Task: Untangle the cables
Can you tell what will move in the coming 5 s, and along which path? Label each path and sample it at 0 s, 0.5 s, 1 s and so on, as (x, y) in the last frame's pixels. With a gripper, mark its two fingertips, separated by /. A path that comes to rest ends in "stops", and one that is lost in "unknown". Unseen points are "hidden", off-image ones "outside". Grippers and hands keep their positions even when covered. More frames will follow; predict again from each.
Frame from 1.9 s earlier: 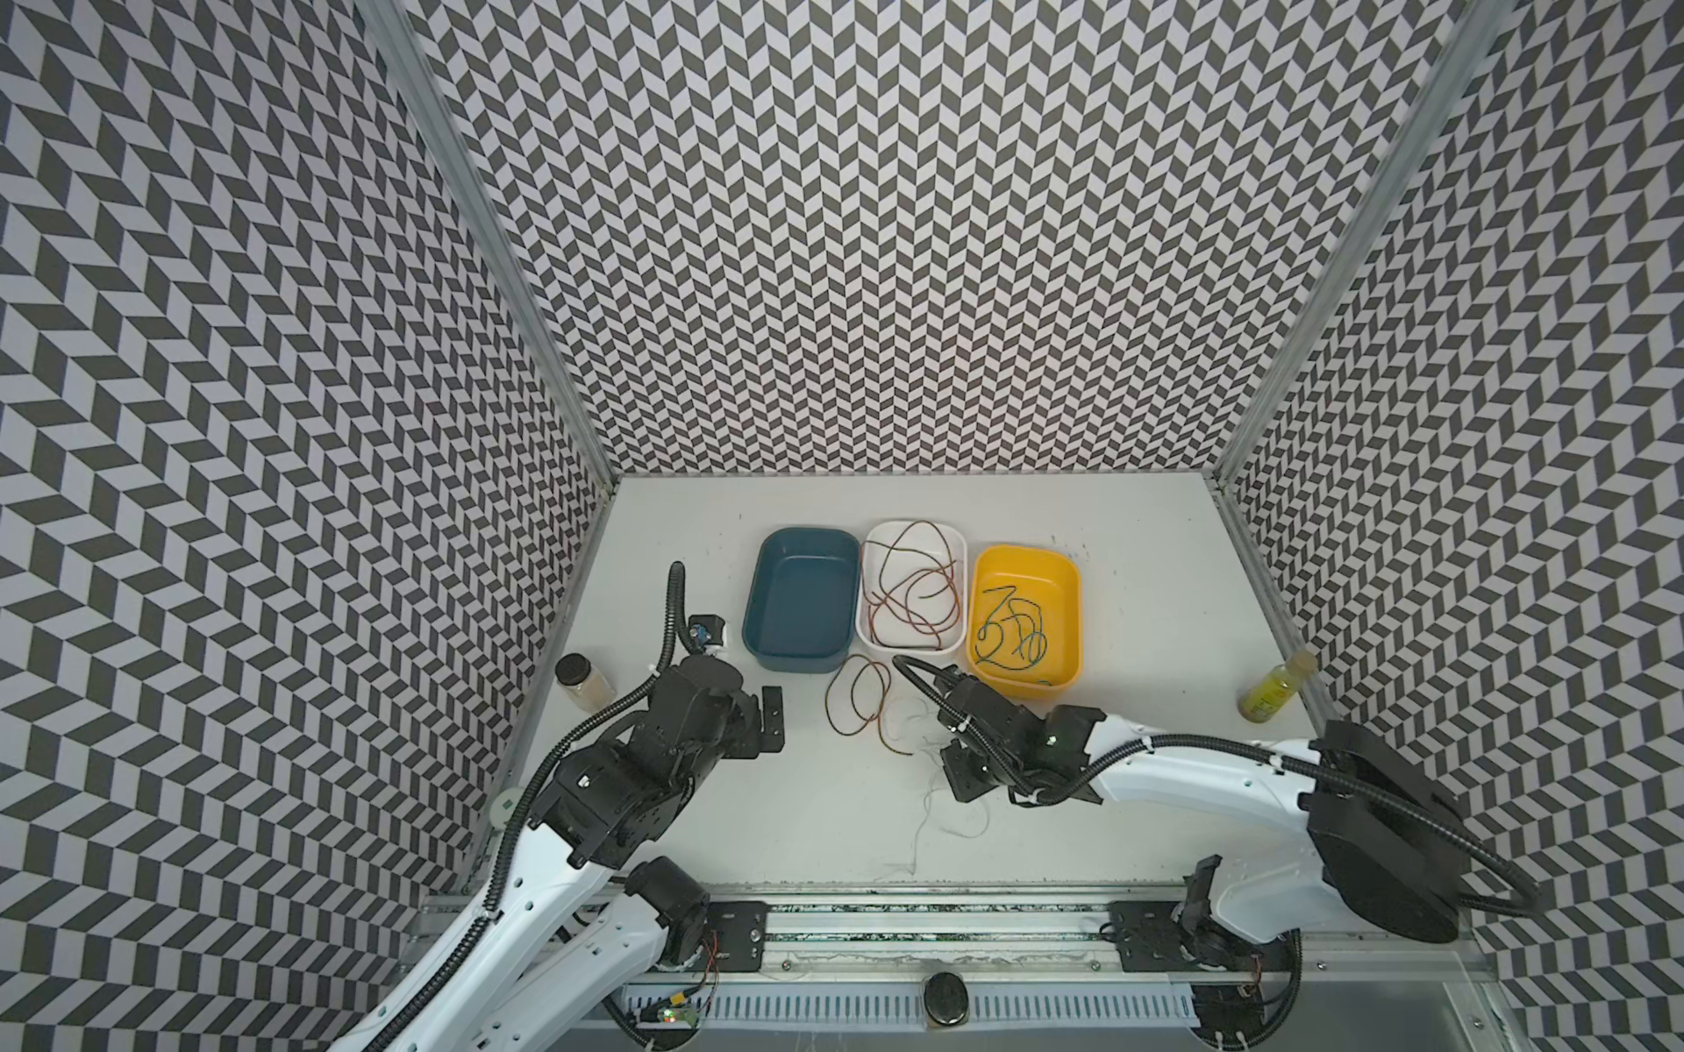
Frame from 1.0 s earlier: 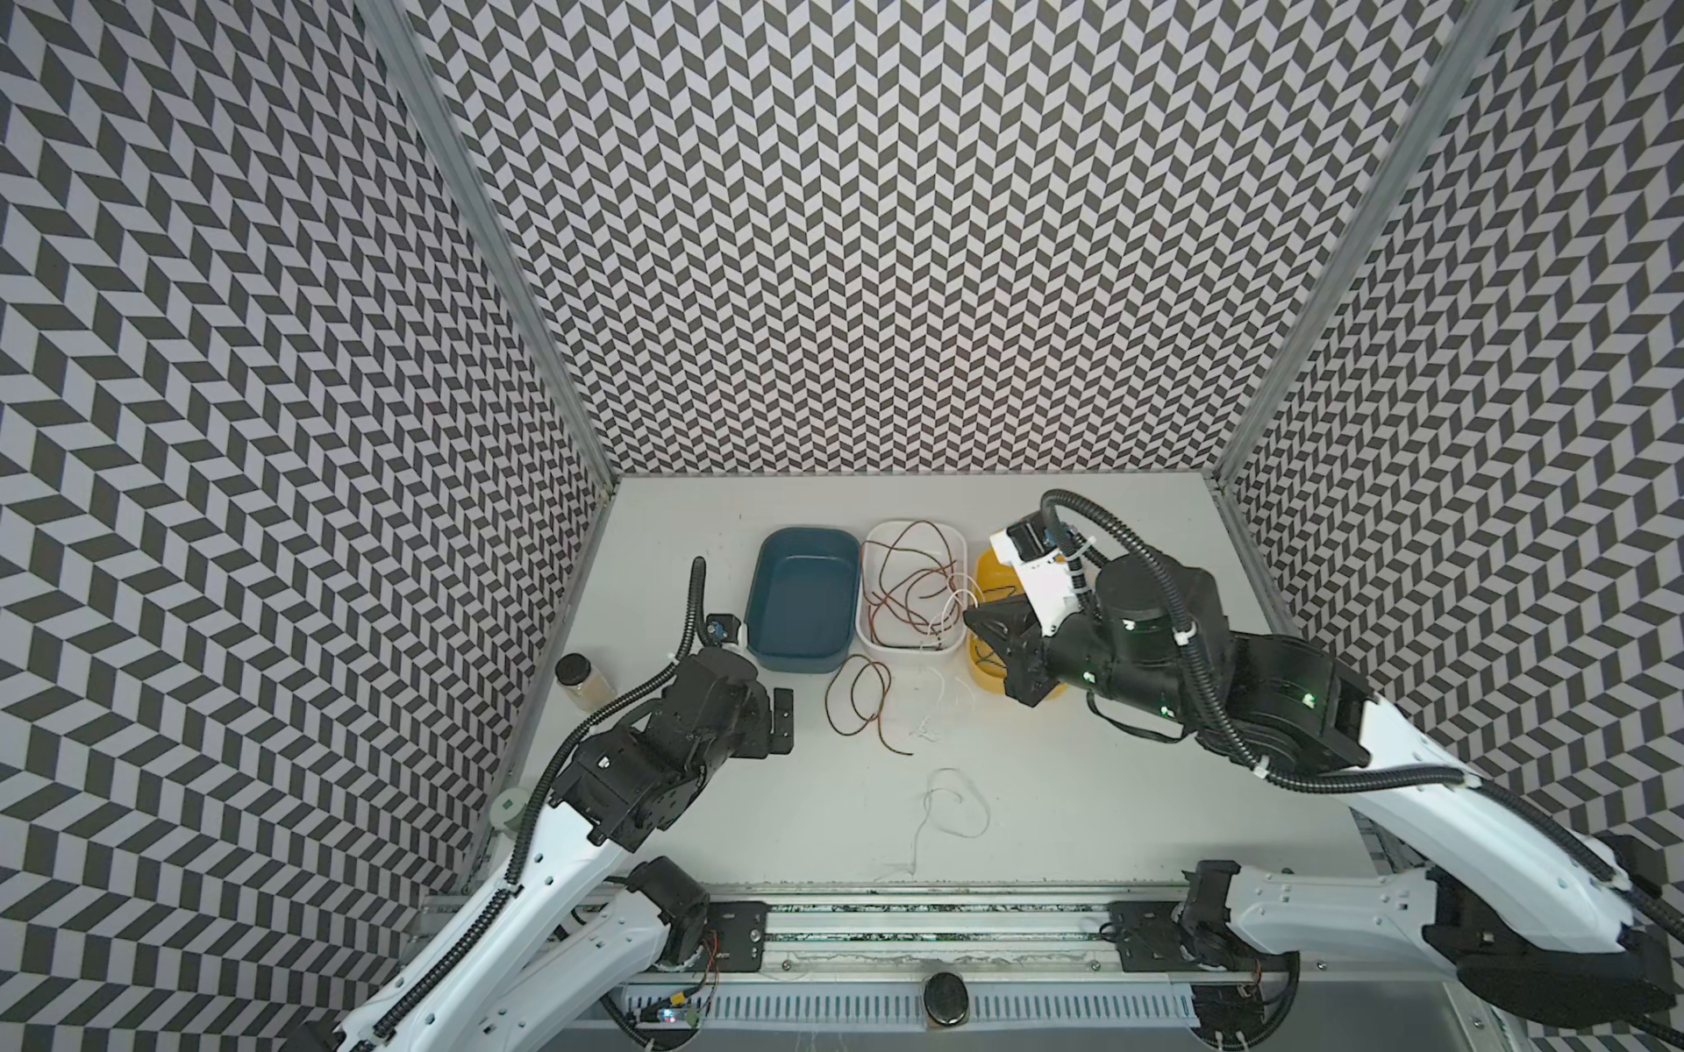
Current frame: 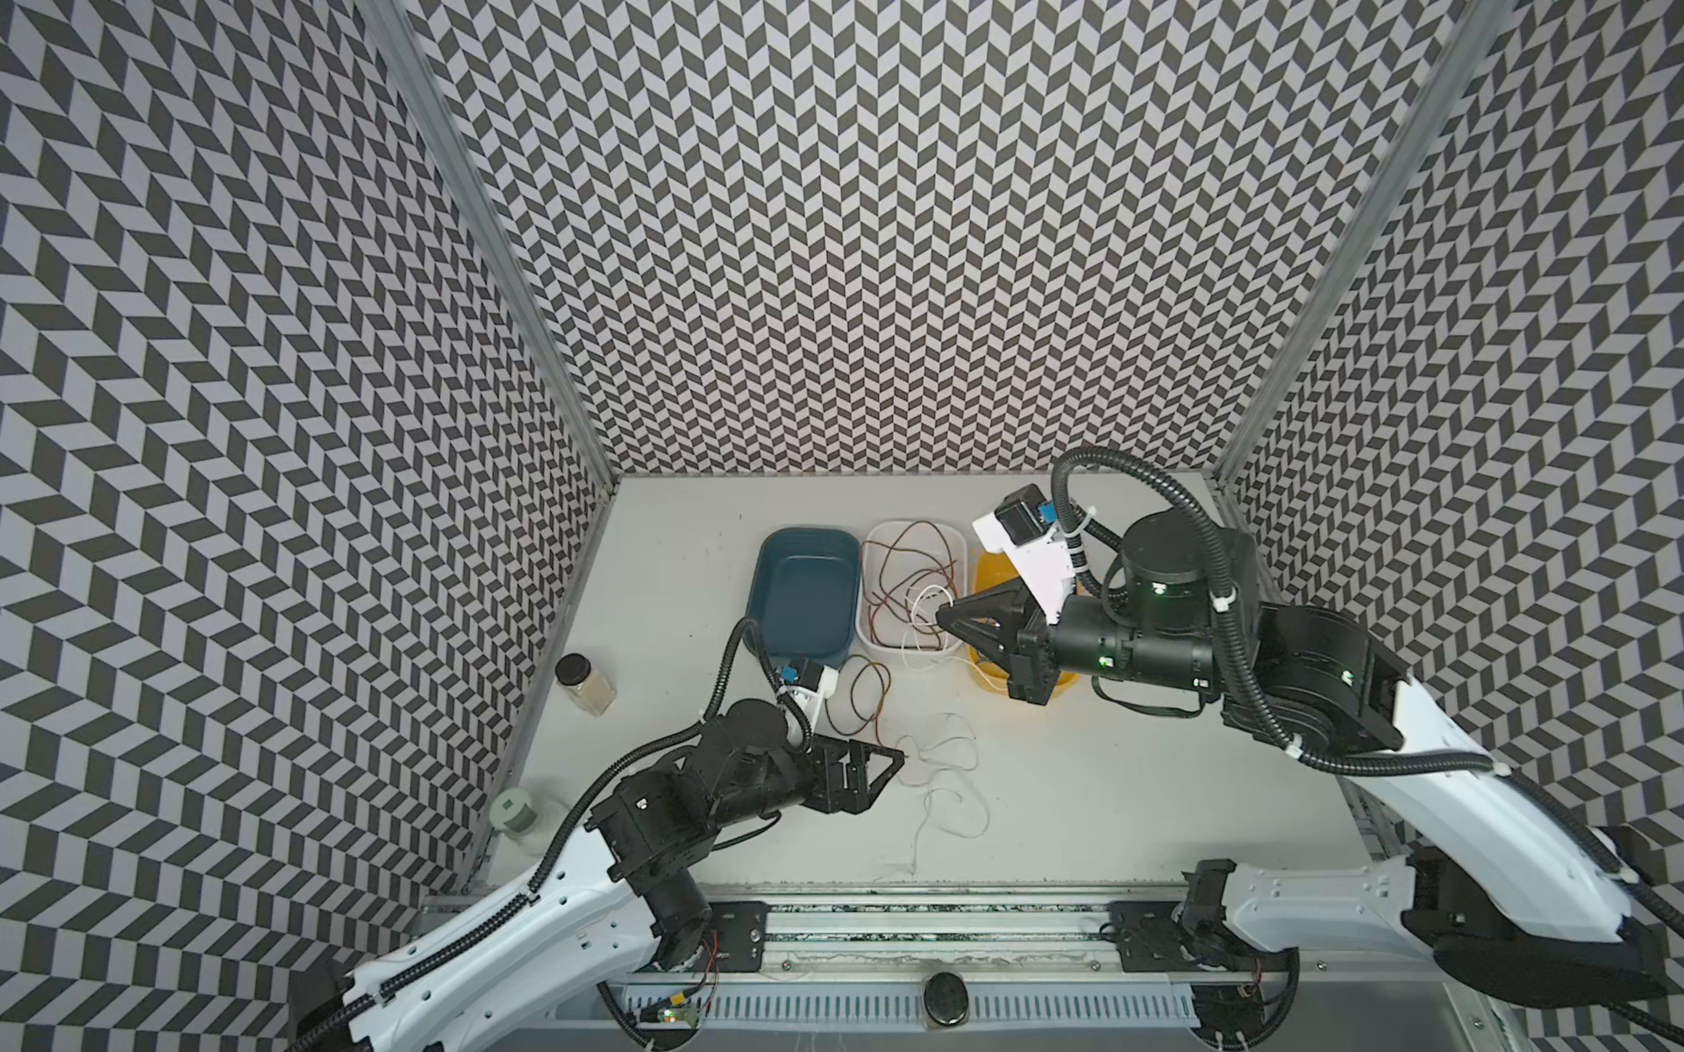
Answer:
white cable: (921, 610) (892, 600) (821, 571) (809, 590) (800, 605) stops
left gripper: (905, 755)/(860, 747) (808, 689)/(758, 713) (729, 684)/(674, 710) stops
right gripper: (937, 618)/(939, 613) (908, 589)/(910, 584) (811, 544)/(813, 539) (809, 561)/(811, 554) (813, 578)/(815, 562) (834, 602)/(838, 571) (886, 652)/(907, 625) (913, 725)/(927, 694) (920, 741)/(929, 714) stops

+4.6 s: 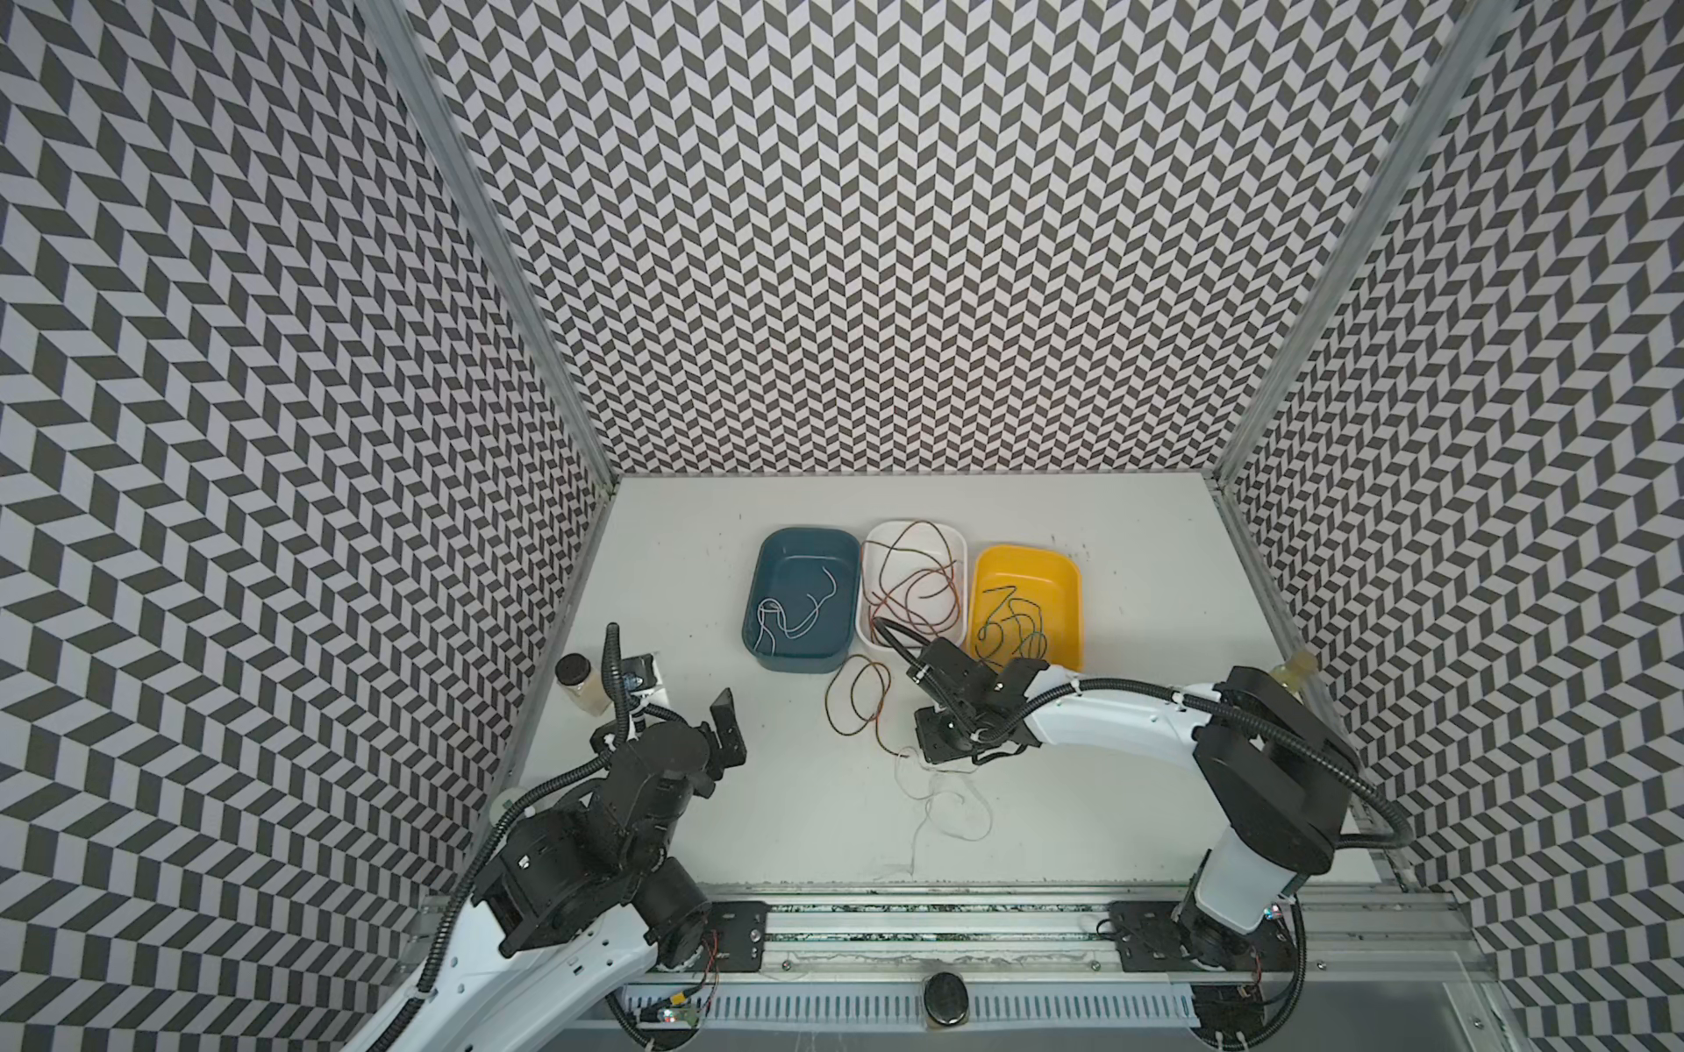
white cable: (937, 752) (937, 752) (937, 752) (936, 750) (934, 747) (931, 715) (905, 637) (832, 590) (808, 598) (807, 600) (811, 621)
right gripper: (921, 742)/(926, 718) (919, 738)/(924, 718) (918, 735)/(922, 720) (915, 731)/(918, 720) (911, 727)/(914, 718) (916, 681)/(918, 673) (888, 593)/(890, 585) (810, 535)/(813, 527) (785, 532)/(787, 524) (786, 550)/(789, 543) (799, 590)/(802, 581)

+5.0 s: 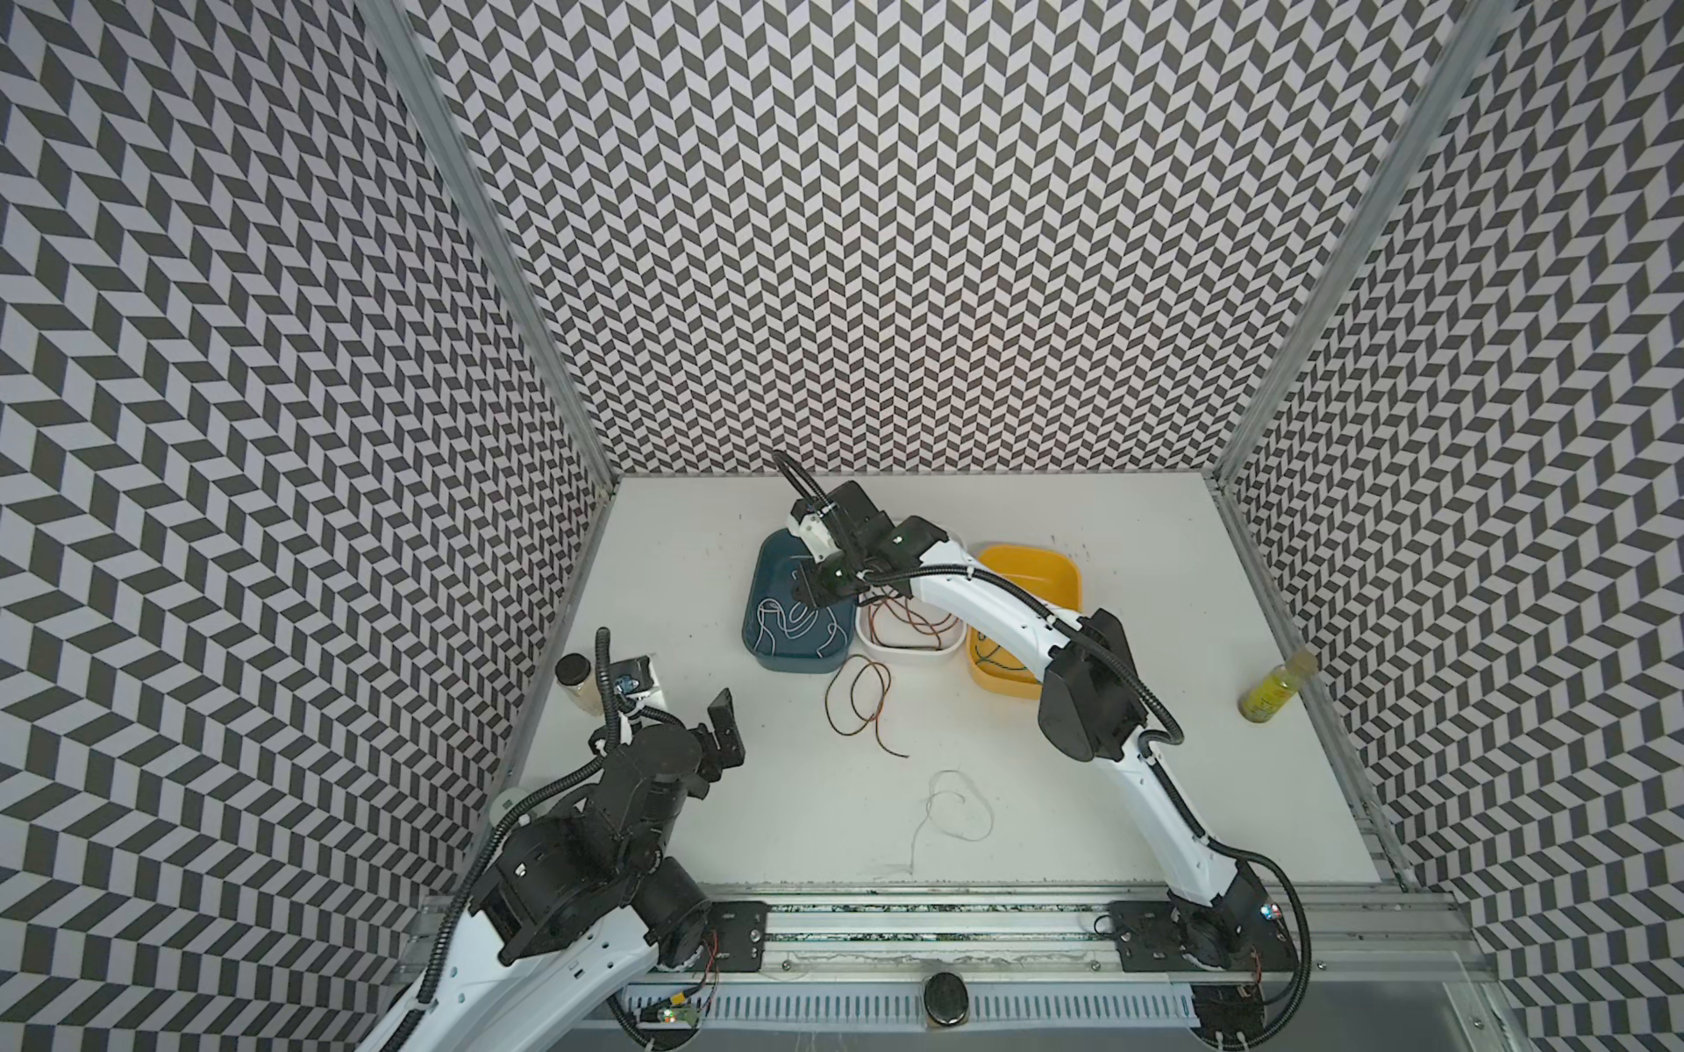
white cable: (947, 815) (947, 815) (947, 815) (947, 815) (947, 815) (947, 815) (947, 818) (930, 823) (904, 757) (829, 642) (818, 599)
right gripper: (797, 589)/(800, 581) (821, 605)/(825, 581) (871, 686)/(883, 658) (926, 802)/(945, 778) (921, 821)/(937, 797) (921, 823)/(931, 807) (921, 818)/(927, 810) (926, 796)/(931, 788) (892, 706)/(897, 698) (826, 567)/(832, 560) (784, 515)/(789, 507)

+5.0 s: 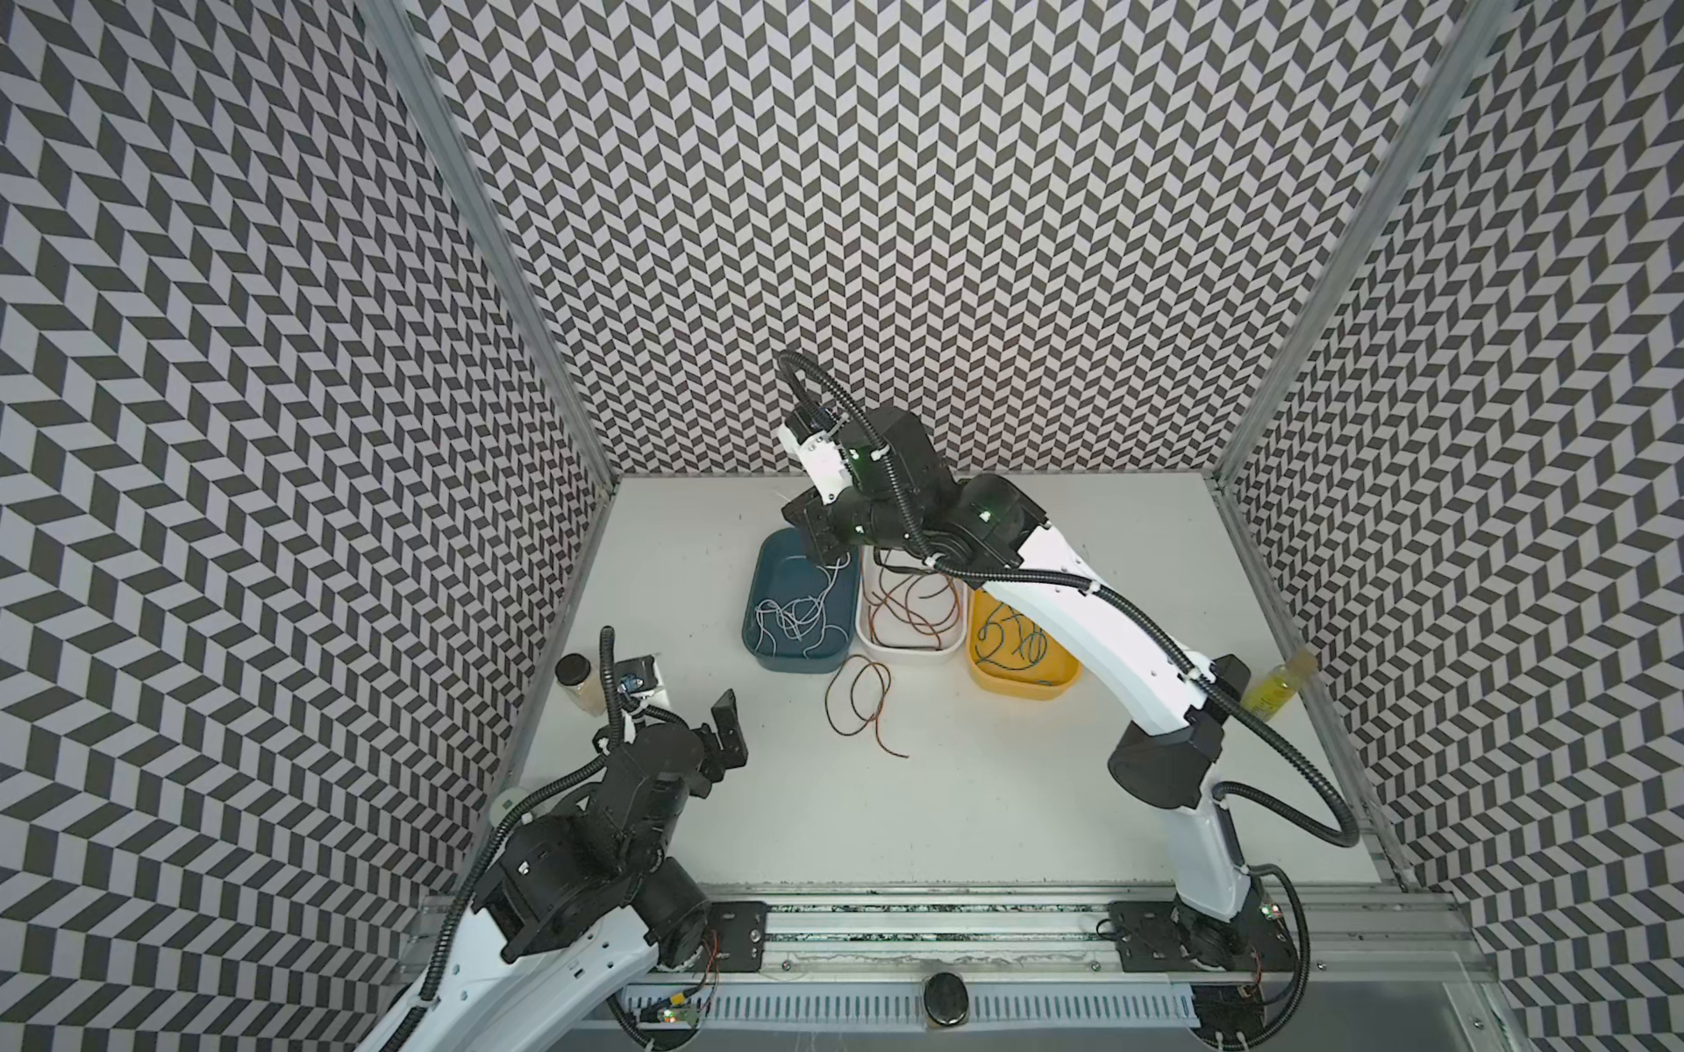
red cable: (863, 700) (863, 700) (863, 700) (863, 700) (863, 700) (863, 700) (863, 700) (863, 700) (861, 697) (863, 699) (878, 665)
right gripper: (782, 513)/(787, 505) (778, 545)/(784, 537) (776, 583)/(782, 571) (782, 610)/(792, 581) (812, 646)/(830, 619) (845, 702)/(860, 679) (854, 706)/(868, 682) (864, 705)/(873, 688) (861, 698)/(867, 689) (863, 695)/(868, 687) (879, 667)/(885, 659)

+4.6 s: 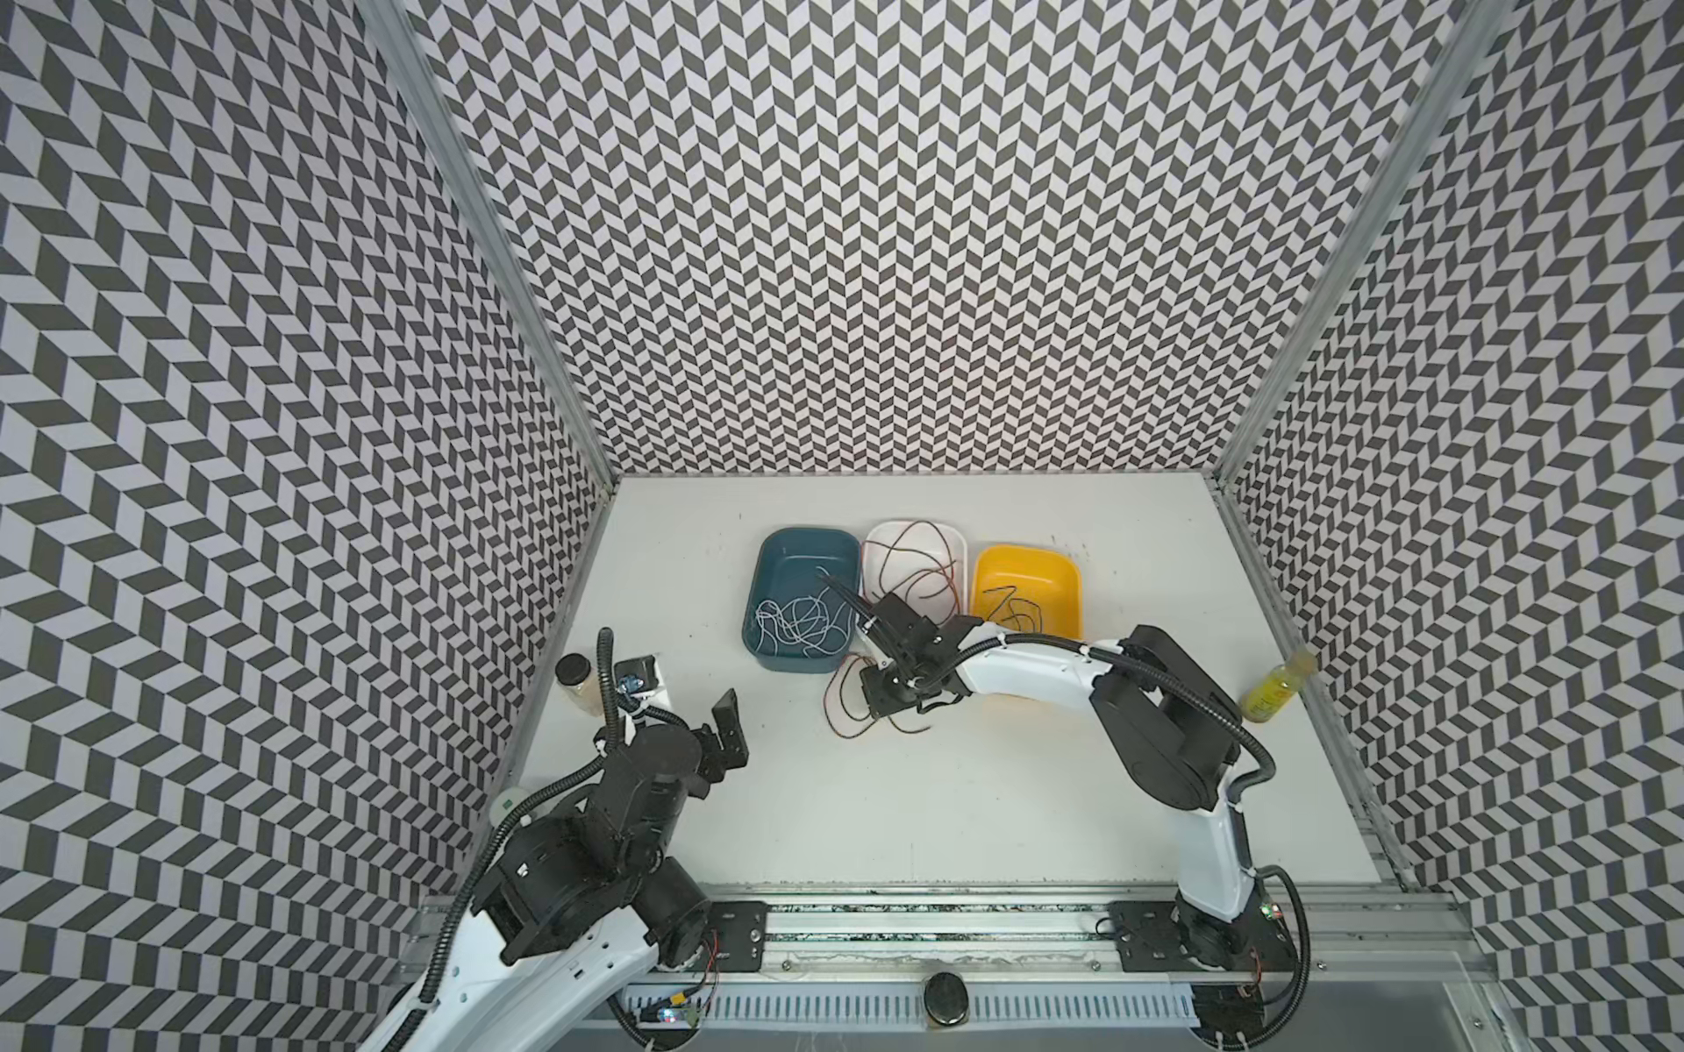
red cable: (863, 700) (882, 656) (901, 612) (915, 572) (910, 592) stops
left gripper: (732, 686)/(676, 713) (732, 686)/(676, 713) (732, 686)/(676, 713) (734, 686)/(679, 713) (734, 686)/(679, 713) (734, 686)/(679, 713) (736, 672)/(682, 692) (732, 647)/(681, 658) (729, 629)/(680, 635) (733, 619)/(687, 621) (739, 611)/(695, 615)
right gripper: (863, 694)/(868, 686) (883, 660)/(889, 652) (904, 623)/(909, 615) (921, 561)/(926, 553) (916, 574)/(923, 560) (947, 567)/(964, 540) (1042, 609)/(1085, 609) (1113, 621)/(1158, 634) (1131, 613)/(1177, 625) (1124, 615)/(1171, 622) (1095, 630)/(1143, 633)

